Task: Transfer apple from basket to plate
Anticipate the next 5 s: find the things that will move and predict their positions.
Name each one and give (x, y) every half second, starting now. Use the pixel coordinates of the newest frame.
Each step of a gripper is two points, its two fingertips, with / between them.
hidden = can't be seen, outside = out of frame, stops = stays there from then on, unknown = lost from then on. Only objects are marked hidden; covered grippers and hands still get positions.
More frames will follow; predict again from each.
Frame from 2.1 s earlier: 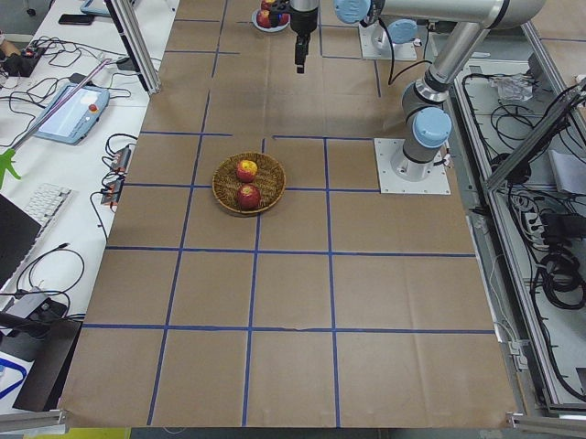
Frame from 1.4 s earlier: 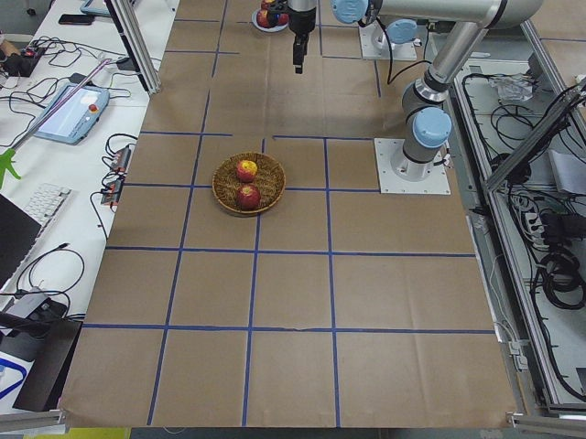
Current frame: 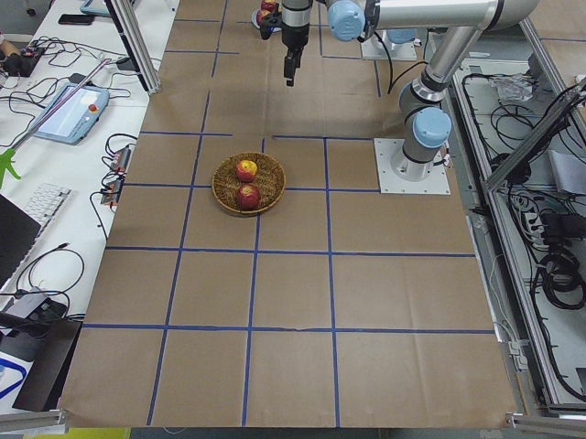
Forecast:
red-yellow apple: (246, 171) (246, 171) (246, 171) (246, 171) (246, 171) (252, 142) (259, 109) (266, 79) (266, 83) stops
robot's left gripper: (290, 88)/(296, 71) (265, 135)/(273, 118) (241, 164)/(250, 146) (240, 179)/(248, 160) (243, 183)/(249, 170) (245, 165)/(248, 154) (254, 109)/(255, 101) (266, 87)/(266, 79) (266, 92)/(266, 84) stops

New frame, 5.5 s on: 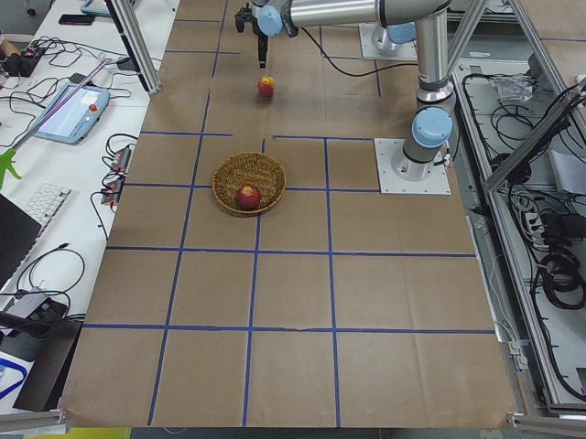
red-yellow apple: (266, 86) (266, 86) (266, 86) (266, 86) (266, 86) (266, 86) (266, 86) (266, 86) (264, 77) (260, 50) hidden
robot's left gripper: (263, 70)/(264, 56) (263, 45)/(268, 31) (273, 52)/(280, 36) (291, 70)/(297, 53) (295, 73)/(300, 56) stops
robot's right gripper: outside outside outside (275, 17)/(277, 4) (269, 53)/(271, 39) (266, 78)/(268, 64) (266, 90)/(268, 76) (267, 94)/(269, 82) (264, 89)/(266, 81) (262, 50)/(262, 42) (270, 6)/outside

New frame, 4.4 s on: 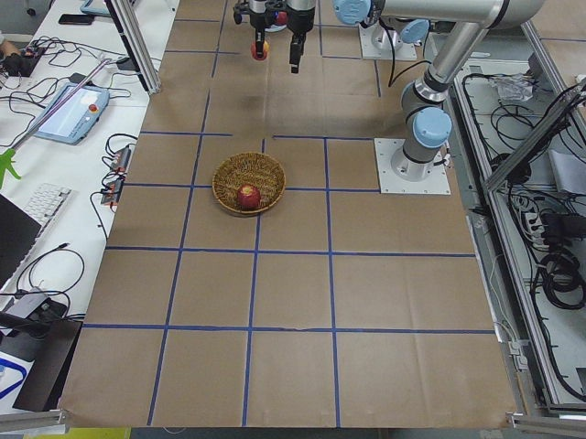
robot's right gripper: (261, 60)/(262, 52) (268, 11)/(268, 4) outside (272, 2)/outside (273, 5)/outside (272, 7)/(271, 1) (272, 1)/outside outside outside outside outside

